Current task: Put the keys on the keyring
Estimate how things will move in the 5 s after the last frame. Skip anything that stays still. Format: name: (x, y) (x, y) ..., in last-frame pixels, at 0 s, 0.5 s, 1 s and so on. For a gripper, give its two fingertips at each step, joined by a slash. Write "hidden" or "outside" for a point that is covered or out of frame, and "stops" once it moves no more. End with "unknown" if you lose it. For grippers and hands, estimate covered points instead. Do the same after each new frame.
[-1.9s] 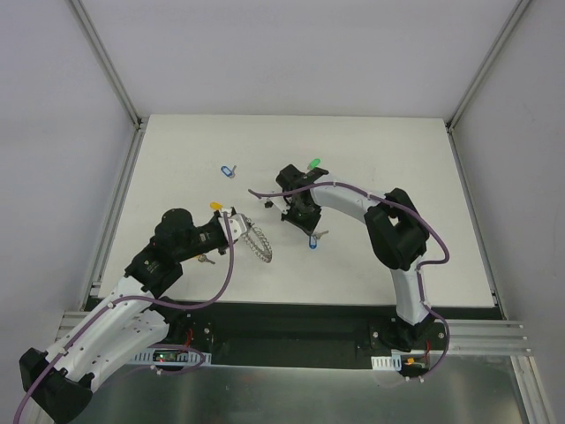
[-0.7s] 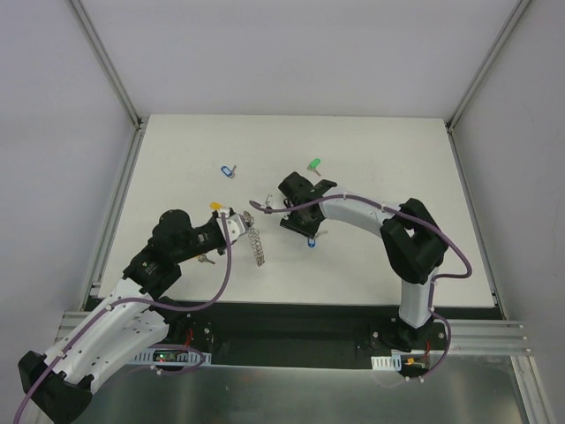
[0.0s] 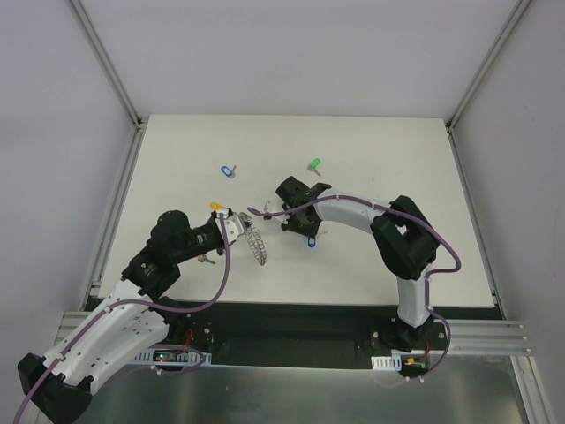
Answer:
metal disc with keyrings: (252, 238) (254, 240) (256, 240) (260, 240) (260, 241) (258, 242) (257, 241) (259, 241) (265, 233) (280, 232) (290, 230)
key with blue tag: (315, 238) (318, 233) (319, 235) (315, 243) (311, 248) (312, 248) (312, 248) (312, 248) (312, 223) (313, 214) (308, 214)
robot's left gripper: (250, 222)/(251, 223) (251, 223)/(251, 224) (257, 222)/(257, 224) (257, 224)/(258, 225) (257, 225)/(257, 226) (257, 225)/(257, 226) (257, 225)/(257, 226) (257, 225)/(258, 227) (265, 218)/(265, 219) (283, 210)/(283, 212) (292, 213)/(292, 214)
robot's right gripper: (310, 235)/(311, 232) (311, 232)/(311, 232) (316, 217)/(316, 217) (310, 244)/(310, 244) (307, 243)/(308, 241) (307, 242)/(308, 239) (308, 242)/(309, 241) (309, 242)/(310, 242) (316, 217)/(316, 217) (317, 207)/(317, 207) (310, 211)/(310, 211)

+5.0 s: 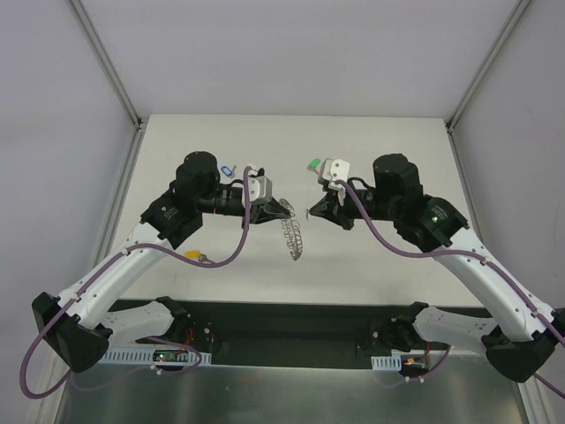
key with blue tag: (308, 214) (306, 222) (304, 227) stops
robot's right gripper: (310, 211)/(310, 211) (307, 220)/(307, 220) stops

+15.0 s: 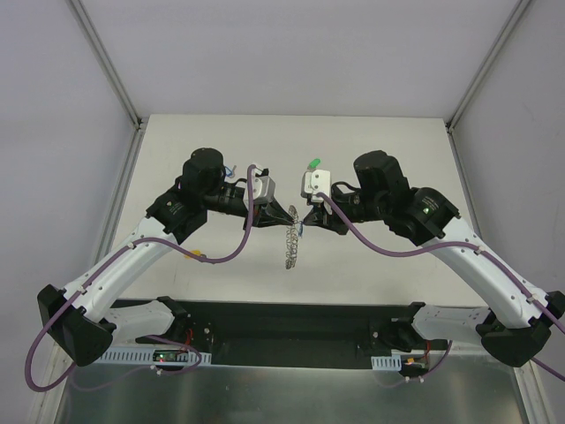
metal disc with keyrings: (291, 237) (291, 238) (291, 238) (291, 236) (292, 238) (293, 239) (291, 238) (290, 235) (290, 233) (291, 232) (294, 259)
key with blue tag: (301, 228) (301, 229) (301, 229) (302, 229) (301, 231) (300, 230) (297, 229) (296, 228) (296, 227) (296, 225) (317, 254)
robot's left gripper: (295, 220)/(295, 221) (295, 220)/(295, 221) (295, 220)/(295, 221) (295, 220)/(295, 222) (297, 222)/(297, 223) (297, 219)/(297, 220) (295, 218)/(295, 219) (295, 216)/(295, 217) (295, 211)/(295, 212) (291, 209)/(291, 211) (285, 205)/(287, 209)

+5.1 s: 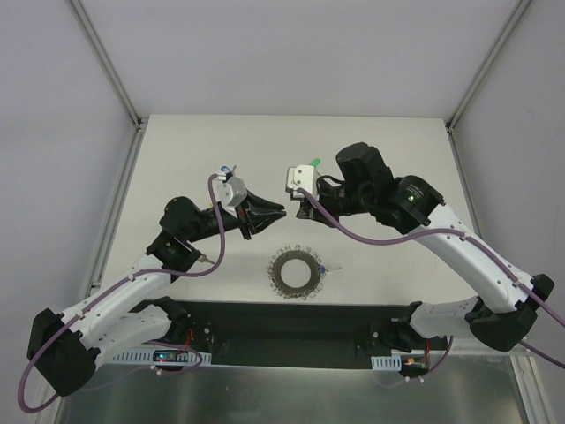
metal disc with keyrings: (296, 273) (296, 273) (296, 273) (295, 273) (294, 272) (280, 268) (276, 267) (276, 268) (276, 268) (277, 267) (279, 261)
key with blue tag: (328, 269) (328, 273) (328, 273) (328, 272) (326, 268) (308, 256) (305, 255) (305, 256) (305, 256) (305, 255) (300, 243)
robot's left gripper: (284, 205)/(286, 210) (278, 219)/(284, 233) (286, 237)/(296, 252) (283, 236)/(295, 251) (281, 232)/(294, 247) (253, 216)/(269, 228) (253, 223)/(269, 235) (258, 228)/(272, 240) (259, 228)/(273, 239) (258, 228)/(273, 239) (258, 223)/(272, 236)
robot's right gripper: (298, 215)/(298, 215) (321, 250)/(327, 241) (328, 268)/(338, 263) (323, 273)/(329, 269) (323, 267)/(323, 267) (302, 248)/(302, 248) (302, 249)/(306, 243) (303, 250)/(306, 245) (300, 253)/(302, 249) (301, 251)/(301, 251) (304, 242)/(304, 242)

